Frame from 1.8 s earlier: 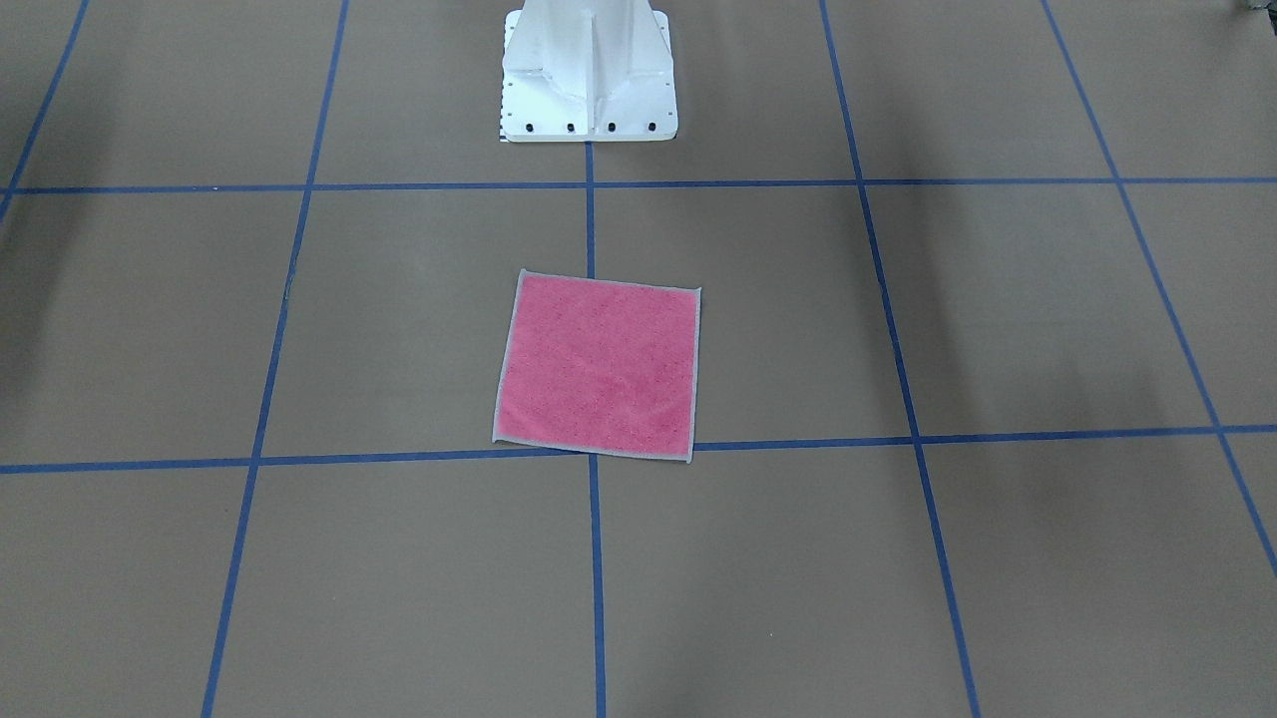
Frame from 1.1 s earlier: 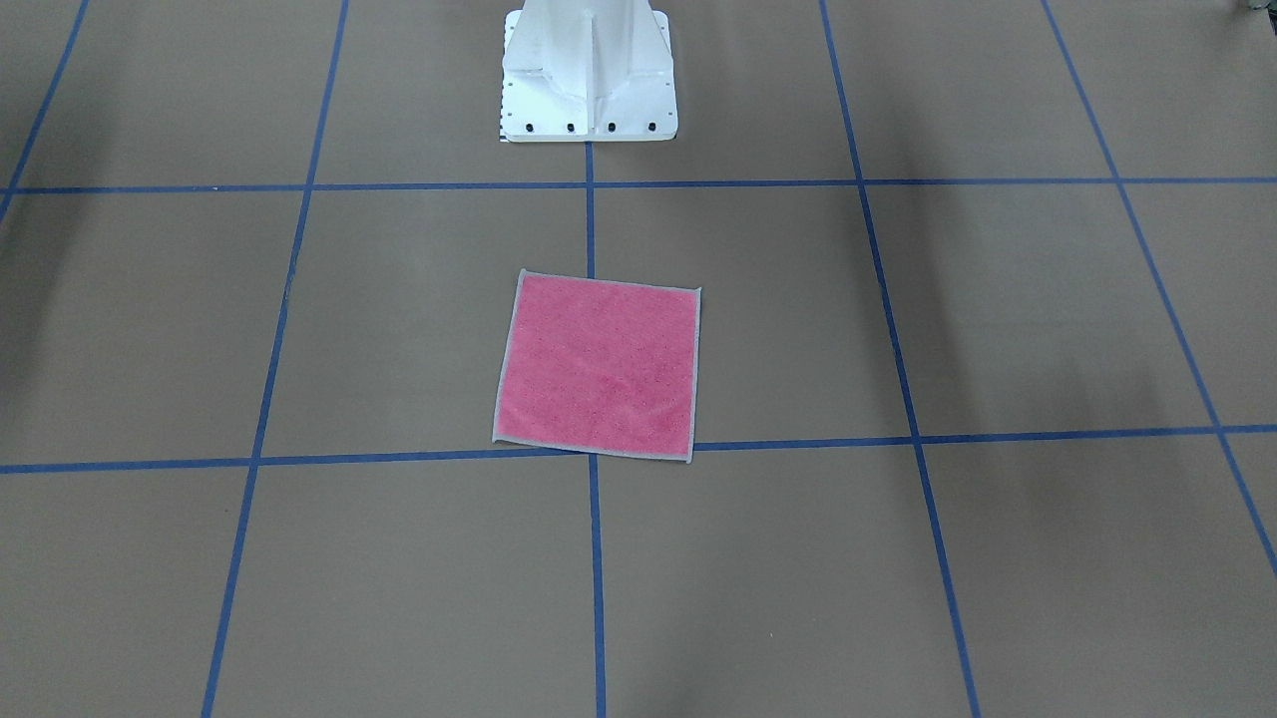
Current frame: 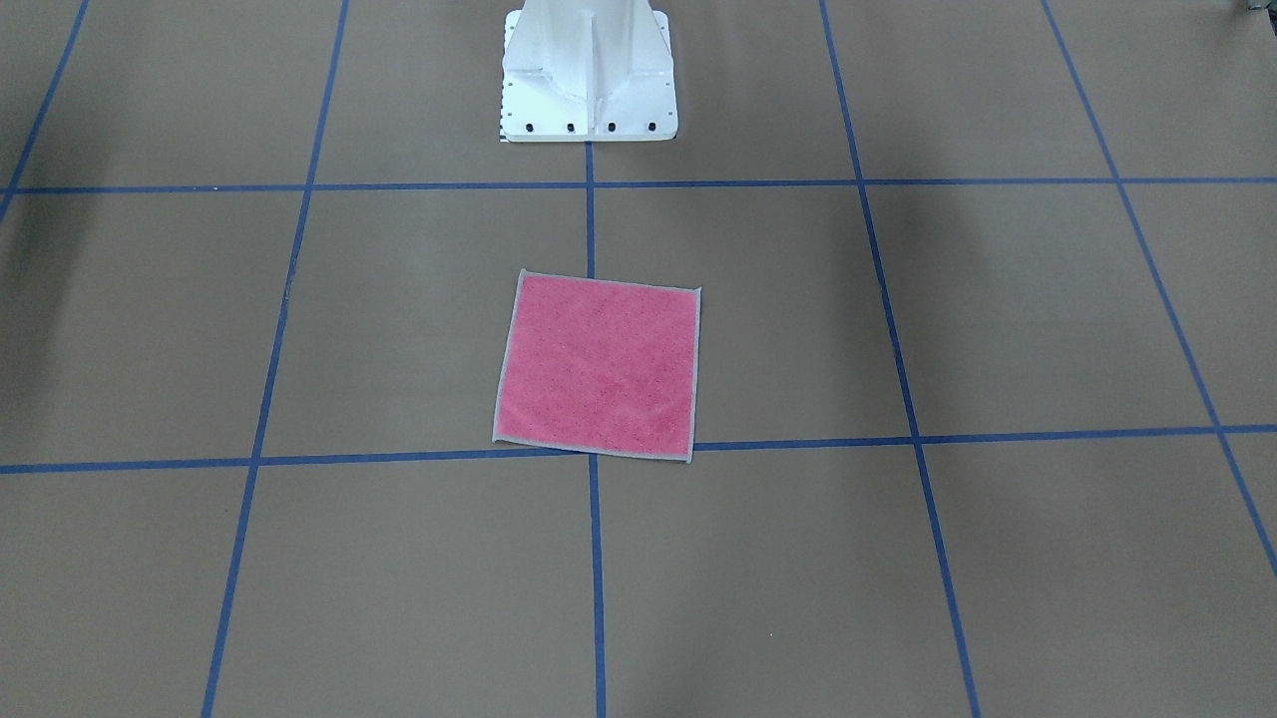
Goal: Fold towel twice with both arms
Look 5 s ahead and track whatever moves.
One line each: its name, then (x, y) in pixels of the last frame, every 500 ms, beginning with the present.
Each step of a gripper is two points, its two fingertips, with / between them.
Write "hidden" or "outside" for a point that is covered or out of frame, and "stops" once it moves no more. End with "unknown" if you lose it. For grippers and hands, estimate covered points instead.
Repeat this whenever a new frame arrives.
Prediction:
robot's left gripper: outside outside (1244, 320)/(1166, 295) (1098, 307)/(1041, 290) (965, 310)/(916, 298) (838, 306)/(791, 297) (760, 305)/(714, 298) (730, 297)/(686, 292) (719, 303)/(680, 300) (710, 307)/(682, 306) (700, 305)/(671, 303)
robot's right gripper: outside outside (45, 324)/outside (200, 311)/(134, 319) (348, 296)/(298, 296) (438, 278)/(400, 273) (498, 278)/(468, 268) (521, 268)/(489, 260) (529, 262)/(497, 255) stops

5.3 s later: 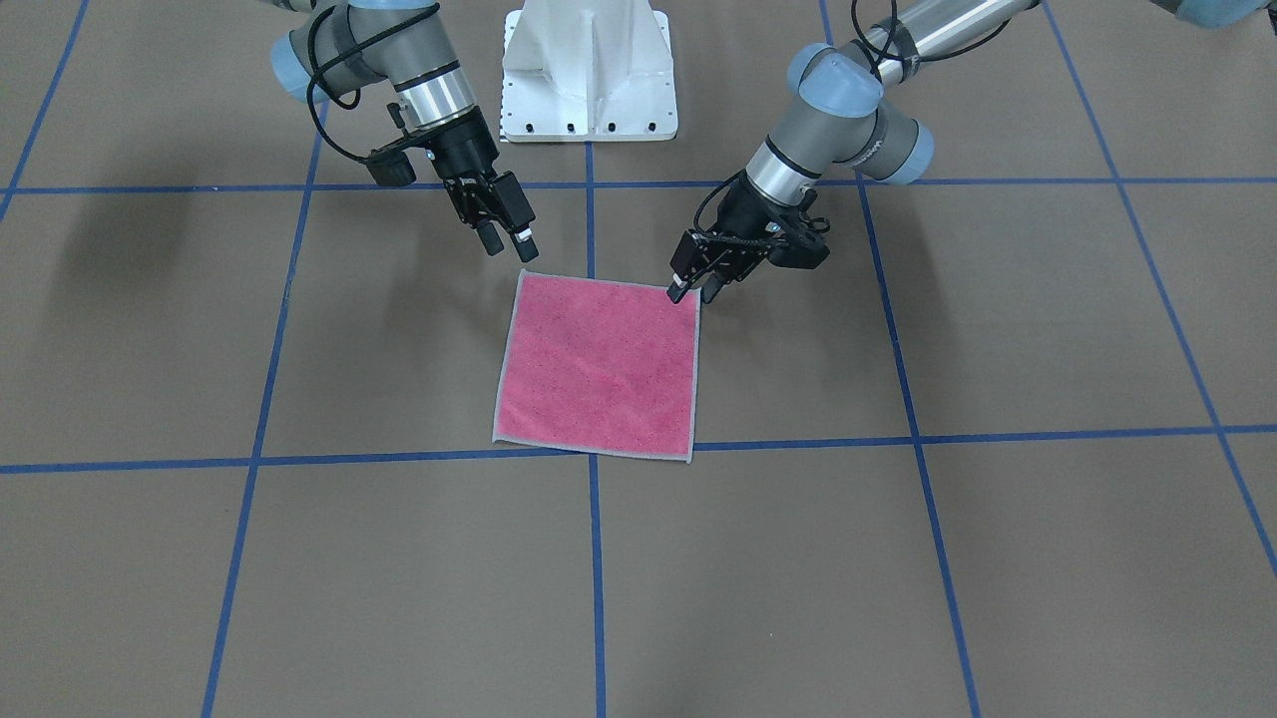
robot's right gripper: (530, 261)/(498, 254) (530, 261)/(498, 255) (530, 261)/(498, 255) (529, 261)/(497, 255) (529, 261)/(498, 255) (528, 260)/(495, 254) (539, 270)/(511, 261) (545, 278)/(522, 269) stops

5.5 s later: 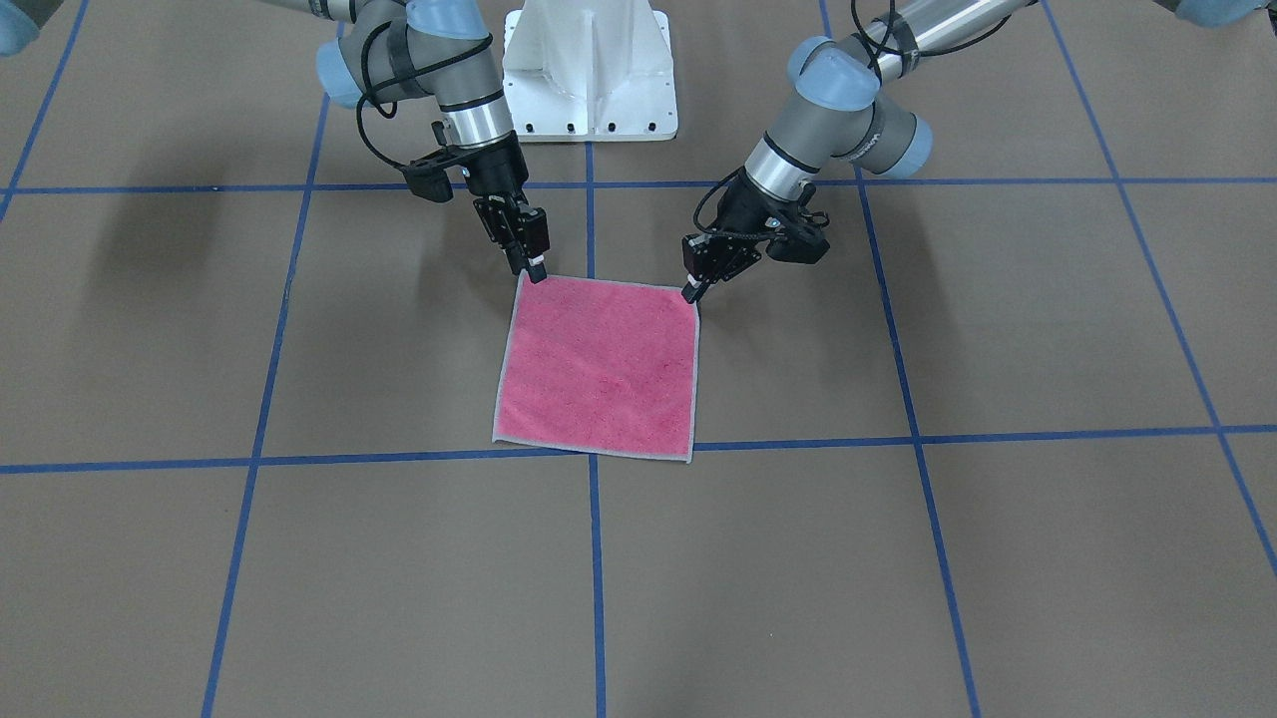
pink and grey towel: (601, 365) (601, 365) (599, 355) (596, 339) (593, 323) (596, 315) (600, 307) (602, 320) (603, 336) (603, 344) (603, 350)
robot's left gripper: (686, 304)/(685, 304) (685, 304)/(685, 304) (683, 303)/(683, 303) (675, 292)/(675, 292) (664, 249)/(664, 249) (666, 223)/(666, 223) (668, 235)/(667, 234) (676, 257)/(675, 257) (674, 289)/(674, 289) (680, 317)/(679, 317) (684, 323)/(683, 323)
robot's right gripper: (539, 281)/(522, 274) (535, 282)/(523, 277) (527, 281)/(527, 281) (524, 270)/(523, 270) (501, 248)/(501, 248) (510, 231)/(509, 231) (523, 251)/(523, 251) (519, 282)/(519, 282) (516, 301)/(516, 301) (509, 316)/(508, 316) (515, 332)/(515, 332)

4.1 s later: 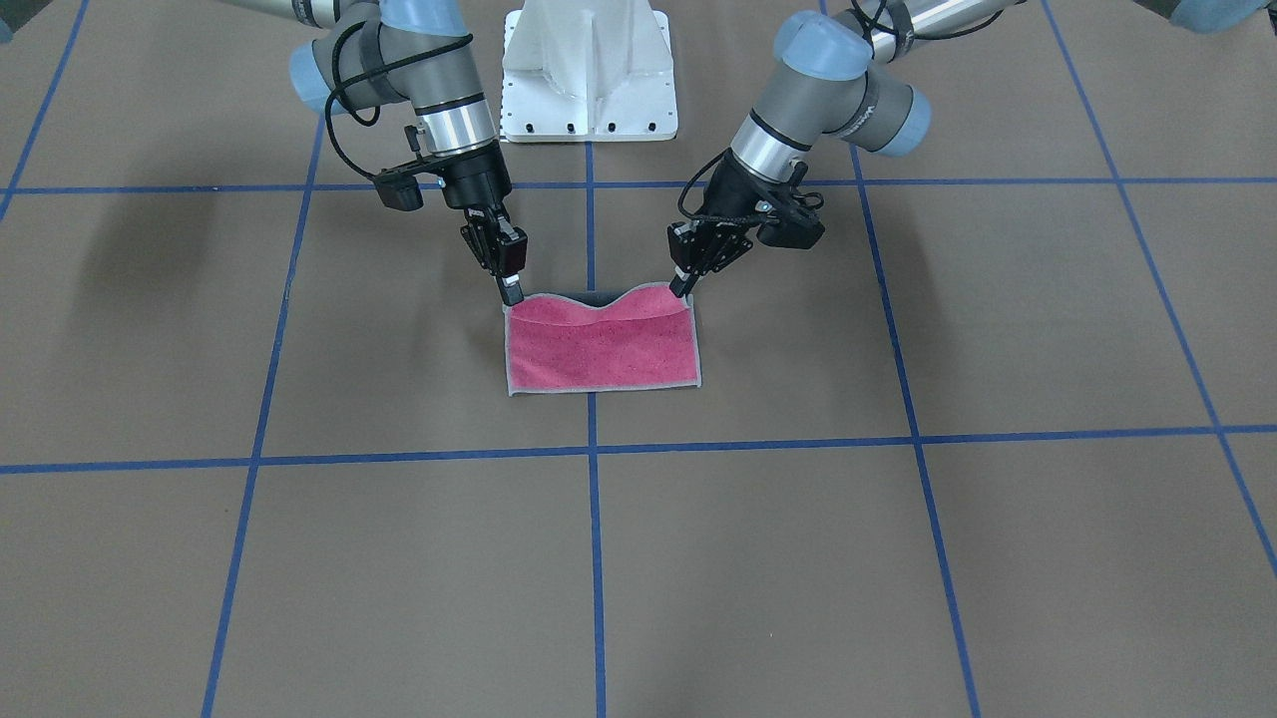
robot's left gripper: (675, 297)/(674, 297) (681, 319)/(680, 319) (684, 324)/(683, 324) (689, 331)/(689, 331) (706, 362)/(671, 366) (719, 361)/(668, 366) (725, 337)/(672, 338) (721, 324)/(670, 324) (705, 311)/(659, 314) stops
robot's right gripper: (515, 304)/(515, 304) (510, 319)/(510, 319) (515, 335)/(515, 335) (510, 343)/(509, 343) (524, 356)/(497, 345) (523, 362)/(479, 347) (465, 374)/(404, 362) (349, 355)/(265, 353) (250, 349)/(157, 359) stops

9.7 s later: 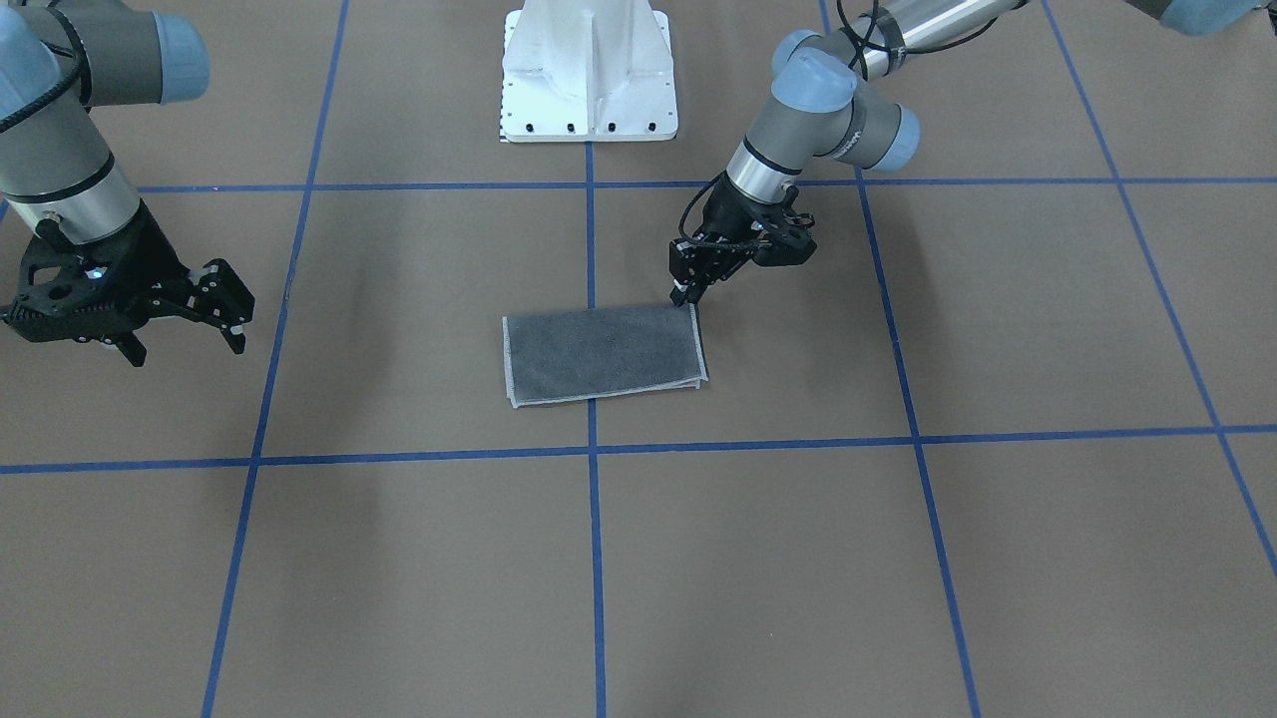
pink and grey towel: (603, 355) (603, 355) (603, 355) (605, 353) (610, 348) (616, 344) (608, 345) (598, 347) (588, 348) (579, 350) (570, 353)
robot's left gripper: (688, 305)/(672, 307) (689, 307)/(678, 308) (690, 307)/(677, 308) (685, 308)/(681, 309) (684, 309)/(684, 309) (690, 290)/(690, 290) (686, 274)/(686, 274) (618, 290)/(618, 290) (558, 310)/(558, 310) (529, 315)/(528, 315) (517, 323)/(516, 323)
robot's right gripper: (240, 348)/(148, 361) (239, 348)/(147, 360) (239, 348)/(147, 360) (239, 348)/(147, 360) (238, 348)/(146, 360) (223, 346)/(131, 357) (163, 343)/(68, 357) (150, 344)/(54, 357) stops

